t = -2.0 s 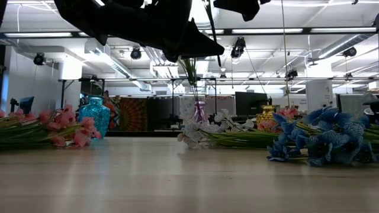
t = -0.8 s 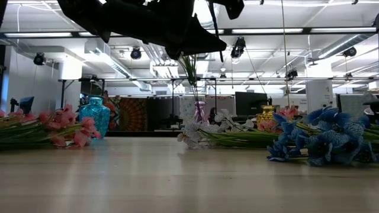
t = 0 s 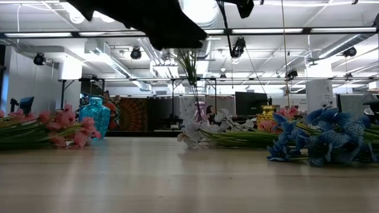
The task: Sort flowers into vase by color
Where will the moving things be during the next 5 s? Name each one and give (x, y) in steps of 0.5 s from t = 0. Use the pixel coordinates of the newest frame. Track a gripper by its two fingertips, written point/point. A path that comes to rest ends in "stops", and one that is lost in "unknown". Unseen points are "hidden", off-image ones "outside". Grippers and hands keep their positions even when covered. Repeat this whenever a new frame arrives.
blue artificial flower bunch: (222, 8) (239, 22) (257, 36) (260, 41) (260, 45) (259, 48) (257, 61) (251, 113) (238, 130) stops
robot's left gripper: (198, 42)/(202, 35) (168, 21)/(167, 11) (151, 16)/(150, 6) (150, 20)/(149, 10) (150, 20)/(149, 11) (150, 20)/(150, 11) (150, 20)/(150, 11) (150, 20)/(150, 11) (150, 20)/(150, 11) (142, 20)/(141, 10) (134, 25)/(132, 14)
robot's right gripper: outside (229, 23)/(229, 23) (255, 48)/(255, 49) (264, 57)/(264, 57) (262, 62)/(263, 62) (260, 64)/(261, 64) (258, 64)/(263, 65) (259, 67)/(263, 68) (252, 70)/(259, 71) (232, 89)/(242, 93) (231, 115)/(243, 116)

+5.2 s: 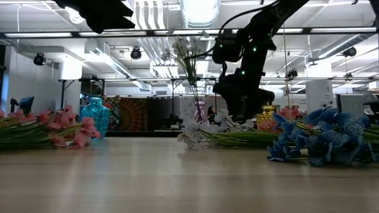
blue artificial flower bunch: (238, 130) (238, 130) (238, 130) (238, 130) (236, 110) (232, 78) (234, 48) (250, 41) (254, 50) (256, 57) (255, 58)
robot's right gripper: (232, 124)/(244, 124) (234, 133)/(244, 132) (234, 139)/(242, 138) (237, 139)/(238, 139) (234, 128)/(234, 128) (236, 89)/(236, 89) (239, 61)/(239, 61) (259, 58)/(259, 58) (263, 68)/(263, 68) (260, 74)/(260, 74) (260, 75)/(260, 75)

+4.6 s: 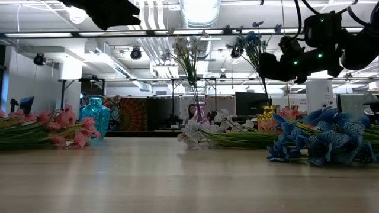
blue artificial flower bunch: (256, 58) (255, 58) (252, 61) (250, 72) (249, 79) stops
robot's left gripper: (139, 22)/(138, 13) (139, 21)/(138, 13) (139, 21)/(138, 13) (139, 22)/(138, 13) (138, 25)/(138, 14) (105, 68)/(110, 54) outside/(3, 88) outside outside/(5, 103) (9, 129)/(14, 138) (5, 137)/(8, 150)
robot's right gripper: (260, 74)/(260, 74) (260, 75)/(260, 75) (259, 77)/(261, 78) (257, 78)/(264, 80) (265, 81)/(273, 83) (269, 78)/(278, 80) (268, 76)/(276, 79) (270, 75)/(277, 79) (274, 73)/(280, 79) stops

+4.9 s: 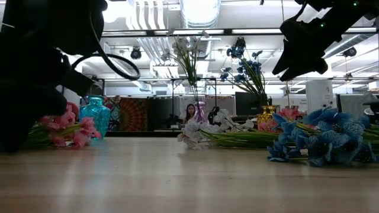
pink artificial flower bunch: (43, 131) (43, 131) (44, 132) (47, 132) (52, 123) (57, 91) (49, 69) (53, 31) (118, 2) (96, 7) (156, 18)
white artificial flower bunch: (27, 139) (27, 139) (28, 139) (30, 139) (37, 139) (56, 137) (60, 137) (44, 137) stops
robot's left gripper: (6, 136)/(9, 149) (3, 140)/(6, 152) (5, 144)/(7, 151) (8, 148)/(8, 149) (16, 128)/(16, 128) (56, 64)/(57, 64) (15, 48)/(15, 48) outside outside outside outside
robot's right gripper: (274, 73)/(280, 79) (274, 73)/(280, 79) (274, 73)/(280, 79) (274, 73)/(280, 79) (274, 73)/(280, 79) (274, 73)/(280, 79) (274, 73)/(280, 79) (274, 74)/(280, 79) (273, 70)/(278, 76) (265, 42)/(266, 50) (256, 20)/(253, 31)

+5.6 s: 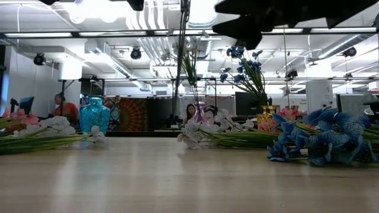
pink artificial flower bunch: (184, 21) (187, 23) (191, 26) (195, 28) (199, 31) (202, 33) (202, 33) (197, 31) (175, 25) (153, 18) (118, 19)
robot's left gripper: outside outside outside outside (188, 4)/outside (197, 0)/outside outside outside (207, 1)/(207, 0) (170, 8)/(170, 8) (123, 16)/(123, 16)
robot's right gripper: (214, 10)/(212, 28) (187, 13)/(188, 32) (187, 19)/(187, 22) (188, 20)/(188, 20) (197, 19)/(197, 19) (196, 22)/(196, 23) (196, 23)/(196, 23) (196, 21)/(197, 24) (203, 12)/(204, 25) (211, 9)/(211, 22) (214, 12)/(214, 25)

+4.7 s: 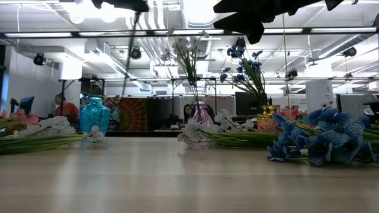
pink artificial flower bunch: (136, 17) (107, 21) (97, 22) (95, 29) (99, 37) (100, 41) (100, 43) (100, 45) (100, 51) (101, 58) (115, 62)
robot's left gripper: (145, 10)/(145, 10) (113, 19)/(113, 19) (102, 15)/(102, 15) (104, 26)/(104, 26) (106, 32)/(106, 32) (107, 34)/(108, 34) (106, 36)/(108, 37) (104, 37)/(109, 38) (100, 44)/(111, 46) (97, 51)/(109, 53) (91, 63)/(106, 65)

